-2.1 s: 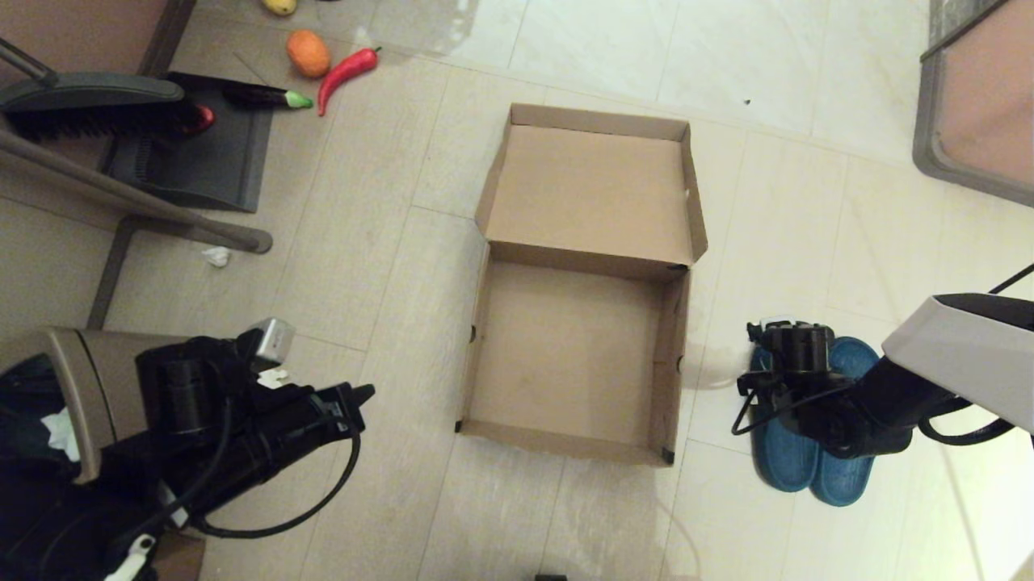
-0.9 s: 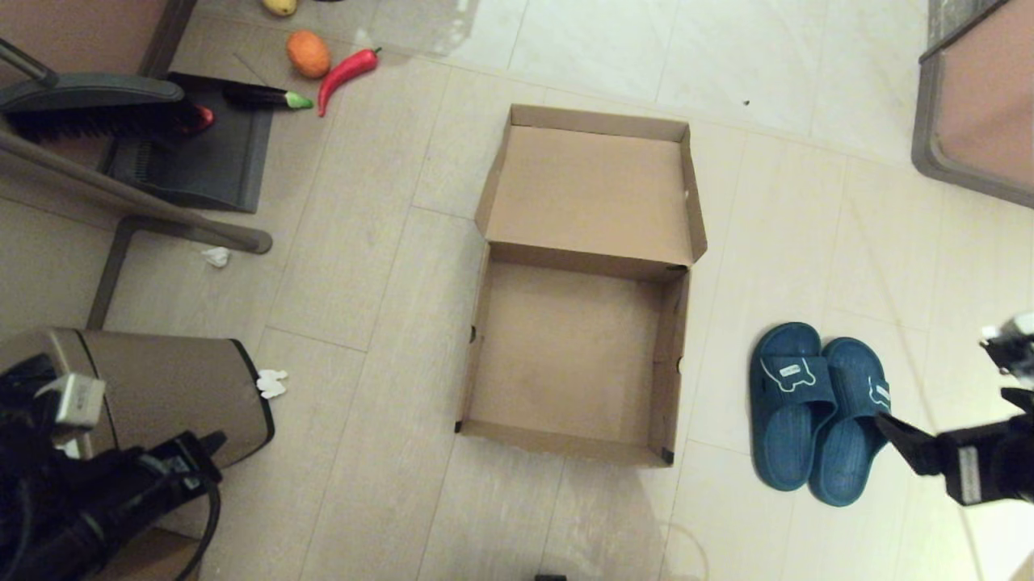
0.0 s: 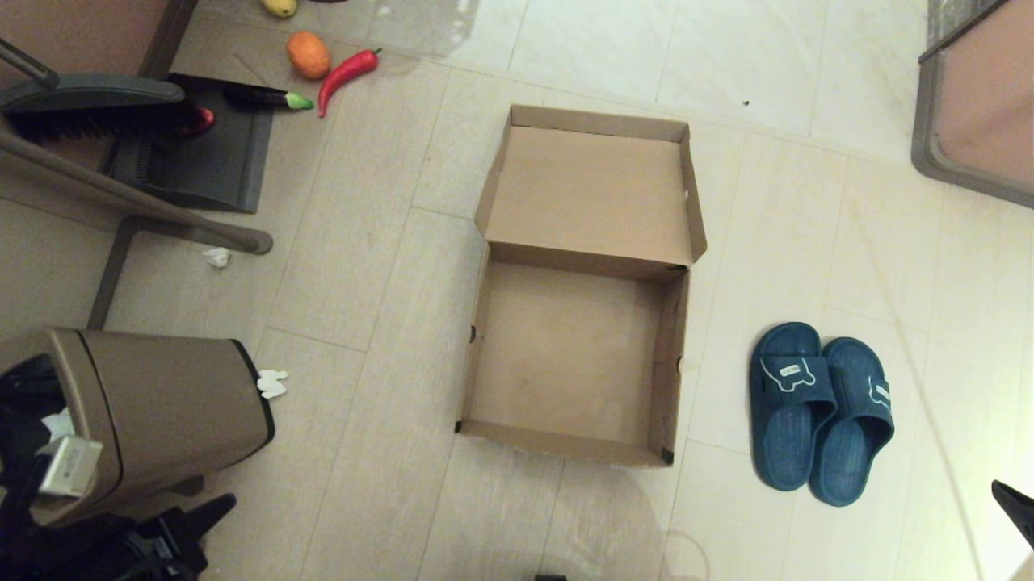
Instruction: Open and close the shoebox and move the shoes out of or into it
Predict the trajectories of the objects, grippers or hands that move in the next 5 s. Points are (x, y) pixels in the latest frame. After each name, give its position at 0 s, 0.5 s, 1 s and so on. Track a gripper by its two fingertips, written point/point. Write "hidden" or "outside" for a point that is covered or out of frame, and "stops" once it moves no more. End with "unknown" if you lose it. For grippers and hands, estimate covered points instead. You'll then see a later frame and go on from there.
blue slipper: (850, 420) (850, 420) (850, 420) (850, 420) (850, 420) (850, 420) (850, 420) (854, 421) (859, 423) (865, 415) (871, 406)
robot's left gripper: (223, 485)/(226, 484) (241, 476)/(243, 475) (255, 456)/(258, 455) (276, 425)/(278, 425) (303, 435)/(306, 435) (331, 432)/(333, 432) (341, 446)/(343, 446) (340, 445)/(342, 445) (336, 453)/(338, 454) stops
robot's right gripper: (996, 474)/outside (989, 468)/outside (934, 409)/outside (935, 395)/outside (905, 392)/(1004, 421) (858, 400)/(936, 433) (831, 408)/(898, 439) (824, 398)/(885, 416) (821, 399)/(871, 412) (832, 407)/(837, 408) (829, 412)/(835, 413)

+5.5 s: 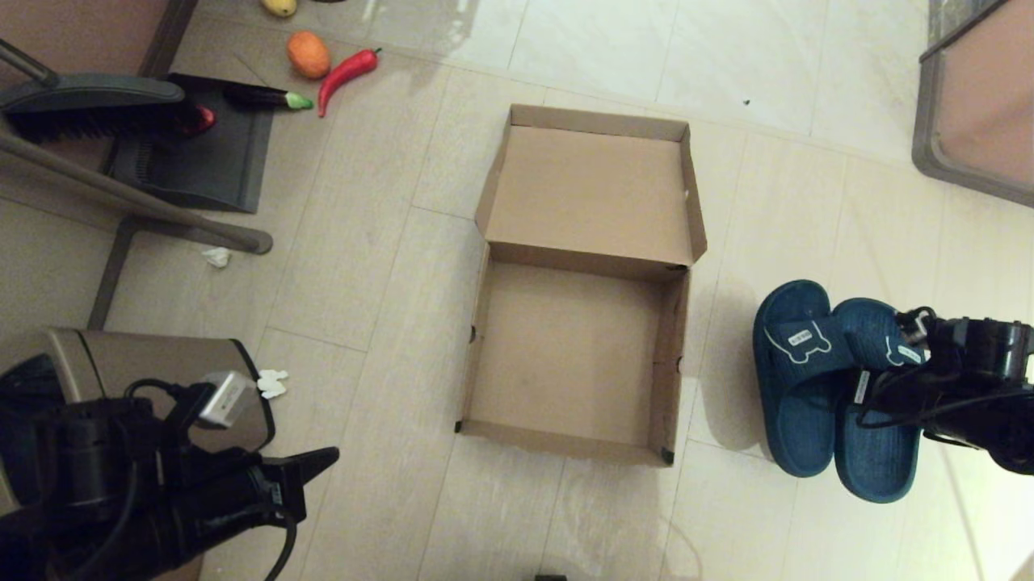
blue slipper: (800, 374) (688, 333) (601, 318) (568, 326) (564, 323) (562, 316) (564, 317) (564, 318) (561, 319) (550, 315) (548, 319)
blue slipper: (877, 397) (766, 353) (677, 334) (639, 341) (632, 340) (632, 328) (633, 328) (633, 328) (629, 328) (614, 332) (610, 355)
robot's left gripper: (331, 439)/(333, 439) (324, 428)/(326, 428) (313, 422)/(316, 422) (315, 425)/(317, 425) (315, 426)/(317, 426) (315, 427)/(317, 427) (315, 428)/(317, 428) (315, 433)/(317, 433) stops
robot's right gripper: (843, 375)/(849, 377) (731, 323)/(738, 325) (638, 306)/(645, 307) (602, 316)/(608, 317) (592, 324)/(602, 326) (574, 332)/(616, 337) (572, 343)/(626, 350) (567, 330)/(624, 341) (579, 333)/(616, 341) (584, 335)/(588, 336) (583, 363)/(587, 363)

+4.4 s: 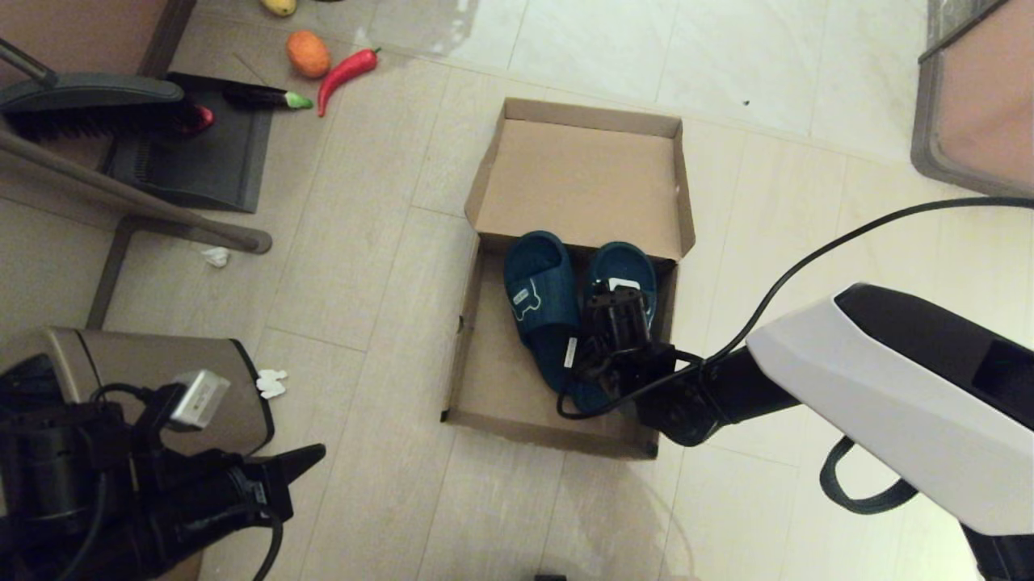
blue slipper: (551, 315) (548, 316) (547, 331) (545, 334) (545, 334) (545, 334) (545, 334) (545, 336) (542, 349) (531, 379) (530, 381)
blue slipper: (616, 328) (609, 350) (612, 372) (607, 376) (607, 376) (607, 376) (607, 376) (607, 378) (605, 383) (600, 392) (599, 392)
cardboard shoebox with hinged lid: (570, 278) (570, 279) (572, 296) (570, 299) (570, 299) (570, 299) (570, 299) (570, 300) (570, 306) (570, 320) (570, 321)
robot's left gripper: (316, 436)/(318, 436) (316, 437)/(318, 437) (316, 437)/(318, 437) (317, 438)/(319, 438) (313, 436)/(316, 436) (329, 396)/(331, 396) (324, 406)/(326, 406) (319, 426)/(322, 426) (311, 440)/(313, 440) (309, 436)/(311, 436) (302, 389)/(304, 389)
robot's right gripper: (586, 334)/(590, 334) (581, 357)/(585, 358) (583, 378)/(592, 379) (565, 382)/(608, 385) (550, 362)/(609, 363) (523, 293)/(571, 293) (545, 316)/(547, 316) (552, 280)/(554, 281) (532, 310)/(534, 311) (517, 320)/(520, 320) (602, 248)/(605, 248)

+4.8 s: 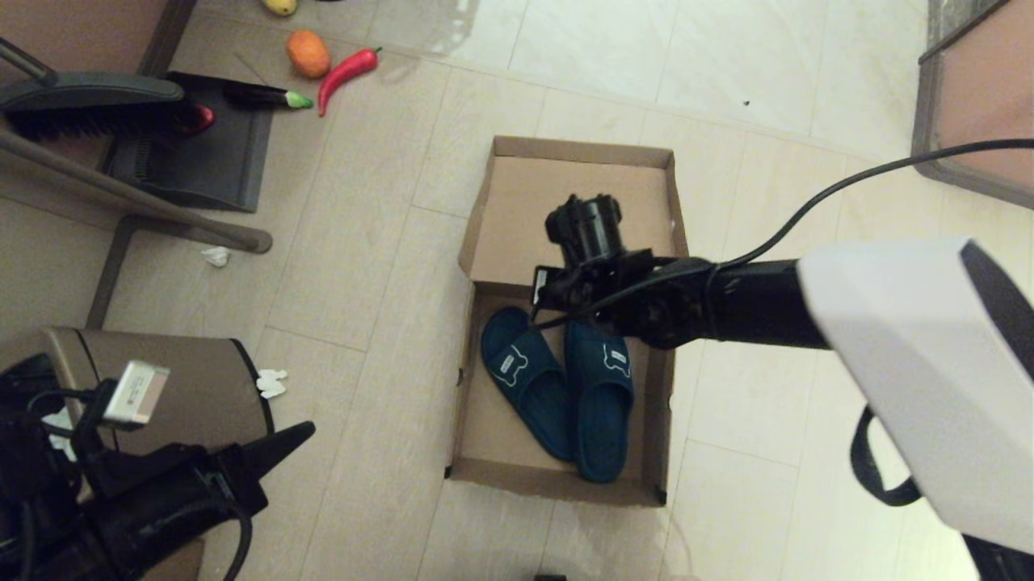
robot's left gripper: (305, 412)/(306, 412) (302, 389)/(304, 388) (316, 367)/(318, 366) (300, 347)/(301, 347) (305, 332)/(306, 333) (320, 322)/(322, 322) (317, 300)/(318, 300) (359, 255)/(360, 254) (393, 229)/(394, 228) (415, 209)/(416, 208) (453, 229)/(454, 228)
robot's right gripper: (560, 278)/(562, 279) (688, 274)/(690, 275) (801, 274)/(804, 276) (797, 291)/(800, 292) (825, 340)/(827, 341) (819, 304)/(821, 306) (839, 230)/(839, 232) (836, 194)/(835, 196) (756, 253)/(756, 255) (726, 244)/(727, 245) (685, 245)/(686, 247)

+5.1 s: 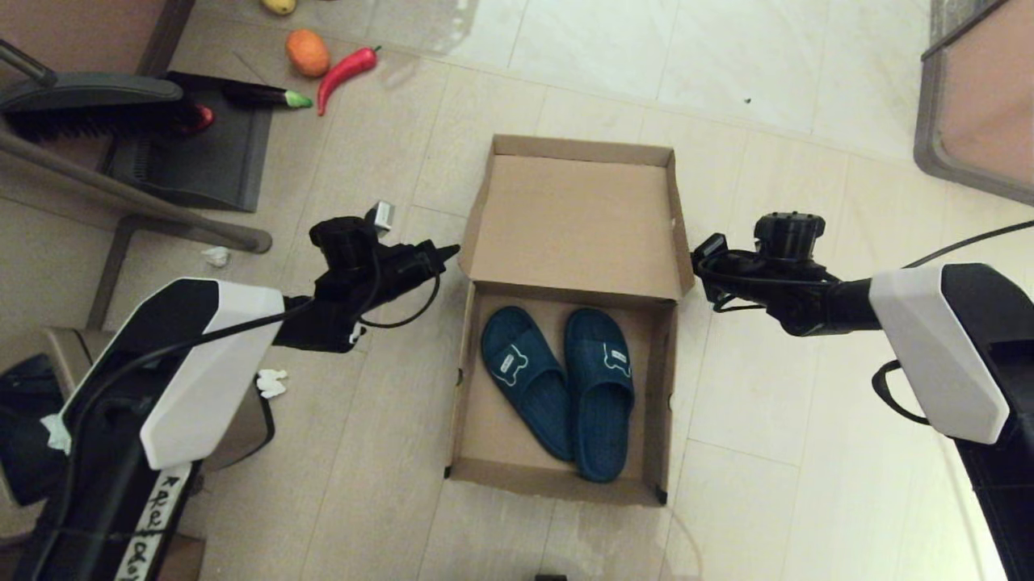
blue slipper: (530, 381) (530, 381) (536, 377) (542, 373) (548, 369) (554, 368) (560, 367) stops
blue slipper: (599, 392) (599, 392) (605, 388) (611, 384) (617, 380) (624, 378) (631, 376) stops
cardboard shoebox with hinged lid: (570, 321) (570, 321) (579, 303) (588, 283) (598, 266) (611, 260) (624, 254) (634, 255) (638, 270) (637, 320) (624, 371)
robot's left gripper: (460, 234)/(461, 234) (478, 242)/(479, 242) (496, 245)/(497, 245) (500, 243)/(501, 243) (504, 242)/(505, 242) (510, 235)/(511, 235) (511, 232)/(512, 231) (506, 228)/(507, 227) (476, 207)/(477, 206) (441, 162)/(443, 160) (467, 156)/(468, 155)
robot's right gripper: (681, 249)/(682, 251) (674, 242)/(674, 244) (671, 231)/(670, 233) (672, 223)/(671, 225) (687, 216)/(686, 218) (694, 199)/(693, 201) (715, 185)/(713, 188) (734, 167)/(733, 169) (744, 166)/(743, 169) (748, 209)/(747, 212) (761, 298)/(760, 300)

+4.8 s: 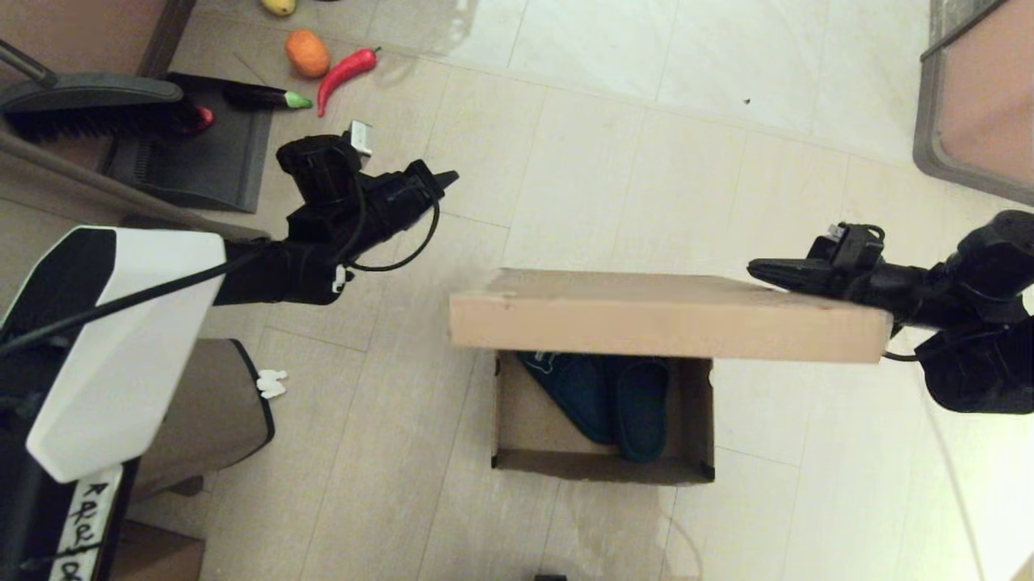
cardboard shoebox with hinged lid: (633, 366) (611, 377) stops
robot's left gripper: (456, 157)/(457, 156) (470, 154)/(471, 153) (449, 218)/(451, 217) (253, 329)/(256, 328) outside outside outside outside outside outside outside
robot's right gripper: (755, 261)/(753, 264) (781, 315)/(780, 318) (811, 342)/(809, 345) (922, 468)/(917, 469) (948, 485)/(943, 486) (959, 491)/(953, 493) (957, 459)/(952, 461) (962, 415)/(959, 417) (893, 518)/(895, 519) outside outside

